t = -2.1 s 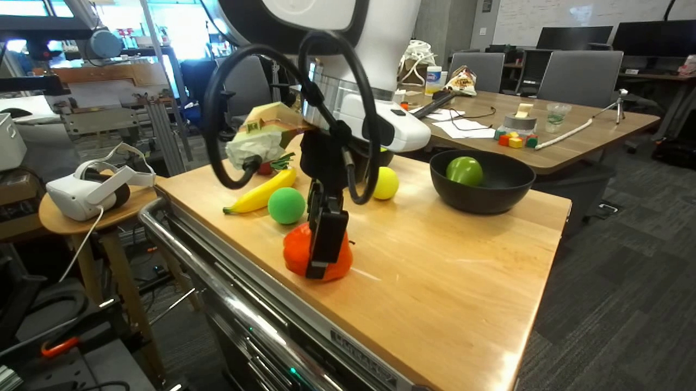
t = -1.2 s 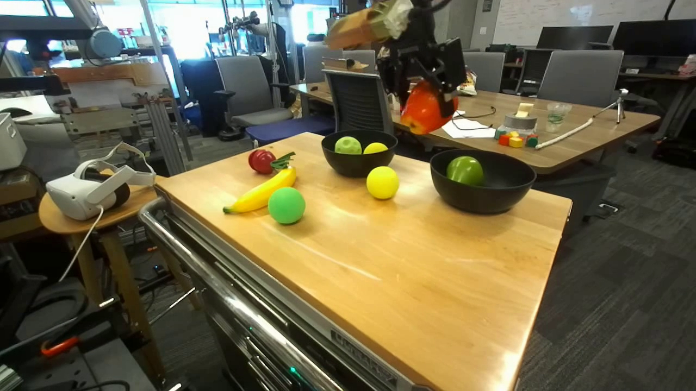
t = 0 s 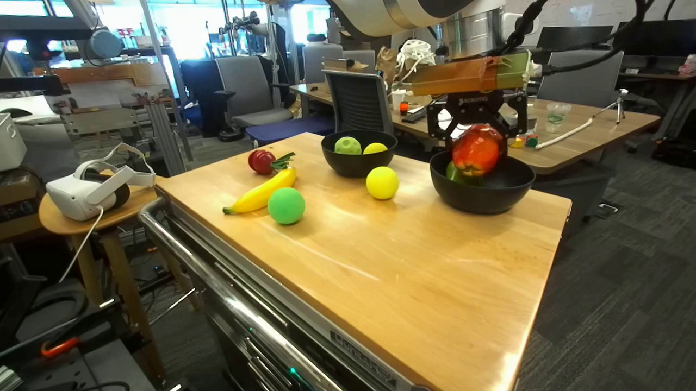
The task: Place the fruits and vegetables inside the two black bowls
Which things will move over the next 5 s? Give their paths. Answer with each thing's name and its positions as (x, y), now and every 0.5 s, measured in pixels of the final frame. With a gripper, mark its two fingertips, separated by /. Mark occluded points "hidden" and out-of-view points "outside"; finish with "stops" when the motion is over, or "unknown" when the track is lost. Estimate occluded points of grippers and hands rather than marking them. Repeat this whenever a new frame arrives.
red tomato: (477, 150) (500, 178) stops
yellow ball: (382, 182) (382, 182) (382, 182) (382, 182) (382, 182) (382, 182) (382, 182) (385, 182) (387, 183) (390, 177) (393, 142)
gripper: (504, 159)/(454, 160) (483, 144)/(432, 139) (442, 124)/(395, 112) (410, 150)/(372, 129) (393, 170)/(362, 151) (396, 173)/(364, 157) (401, 184)/(368, 166) (404, 195)/(372, 176) (406, 195)/(374, 176) (396, 193)/(378, 182) (399, 147)/(378, 141)

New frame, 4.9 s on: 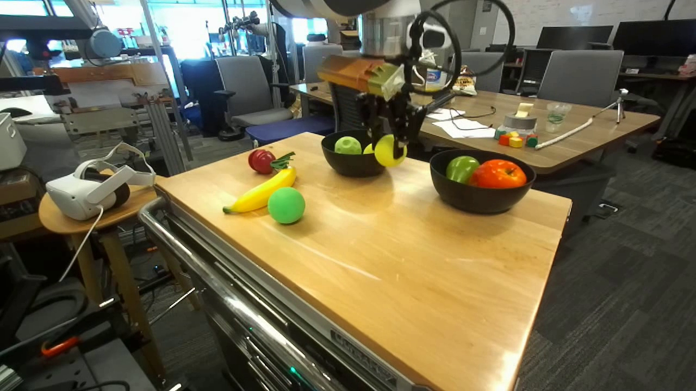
yellow ball: (390, 150) (417, 125) (448, 149) (457, 157) (457, 164) (457, 171) stops
green ball: (286, 205) (286, 205) (286, 205) (286, 205) (286, 205) (286, 205) (286, 205) (286, 205) (286, 205) (286, 206) (303, 191)
gripper: (398, 159)/(378, 152) (430, 122)/(404, 124) (465, 158)/(437, 159) (479, 152)/(435, 155) (461, 107)/(410, 115) (370, 145)/(329, 136) (327, 175)/(289, 160) (327, 203)/(291, 186) (326, 211)/(291, 194) (311, 217)/(277, 199) (307, 215)/(286, 204)

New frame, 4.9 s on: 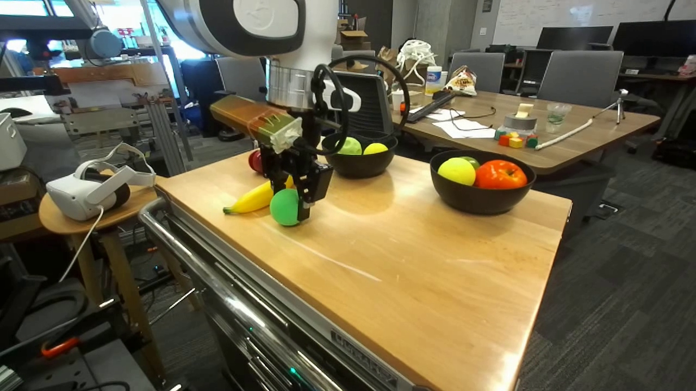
green ball: (288, 207) (337, 154) (355, 134) (359, 138) (368, 147) stops
gripper: (303, 220)/(280, 207) (364, 147)/(341, 141) (374, 129)/(353, 125) (388, 129)/(358, 124) (403, 87)/(361, 86) (393, 81)/(345, 81) (361, 120)/(315, 121) (343, 143)/(298, 142) (322, 176)/(279, 172) (313, 191)/(271, 184) (307, 191)/(265, 184)

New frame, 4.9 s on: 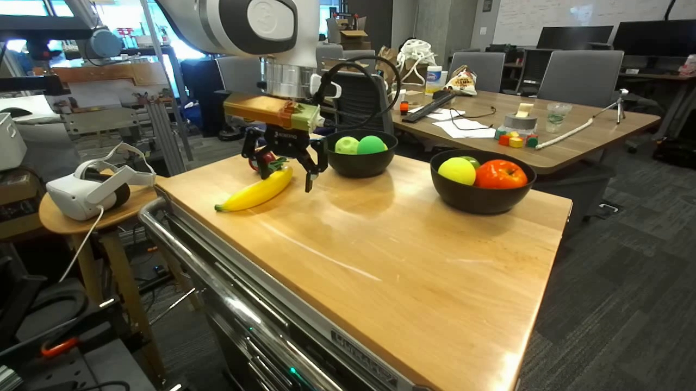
yellow banana: (258, 191) (256, 190) (256, 190) (256, 190) (254, 193) (277, 175) (332, 112) (360, 98) (356, 109) (355, 121) (359, 131)
gripper: (307, 192)/(265, 184) (306, 184)/(264, 177) (291, 180)/(248, 173) (287, 189)/(244, 181) (280, 200)/(252, 194) (298, 177)/(280, 176) (356, 82)/(338, 88) (378, 100)/(360, 103) (367, 114)/(349, 113) (369, 124)/(353, 123) (373, 134)/(355, 133)

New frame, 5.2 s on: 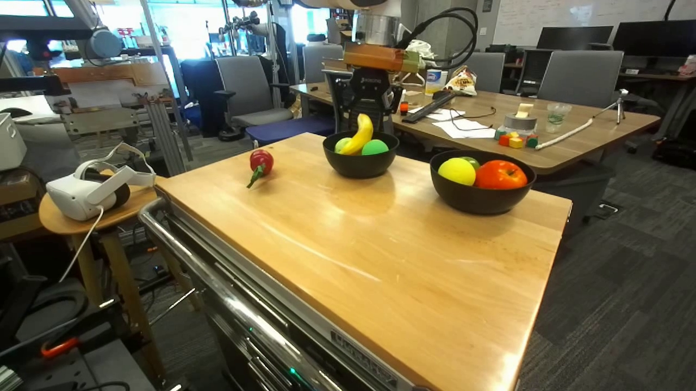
gripper: (379, 133)/(352, 131) (394, 105)/(356, 107) (395, 31)/(354, 46) (394, 16)/(352, 34) (323, 85)/(285, 93) (259, 131)/(218, 139) (259, 145)/(219, 154) (265, 160)/(225, 167) (274, 162)/(236, 168) (297, 149)/(275, 152) (303, 142)/(288, 140)

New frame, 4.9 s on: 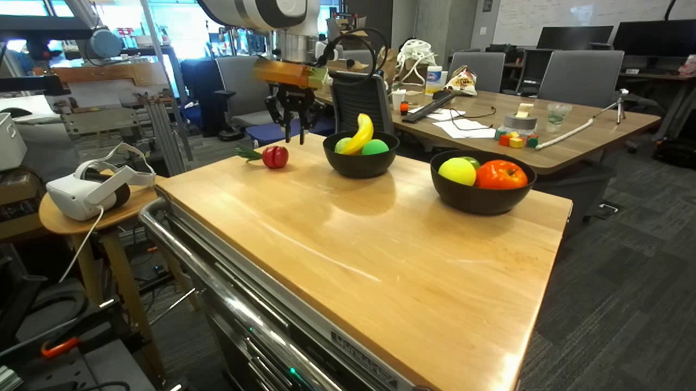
red radish with green leaves: (269, 156) (269, 156) (266, 158) (266, 158) (266, 157) (263, 161) (254, 156) (246, 162) (232, 168) (235, 158) (245, 142)
gripper: (302, 145)/(290, 144) (306, 121)/(275, 113) (296, 129)/(267, 118) (295, 135)/(266, 126) (284, 149)/(262, 139) (274, 153)/(256, 145) (273, 170)/(255, 162) (267, 175)/(248, 164) (255, 173)/(233, 161) (253, 184)/(230, 172) (259, 184)/(244, 178)

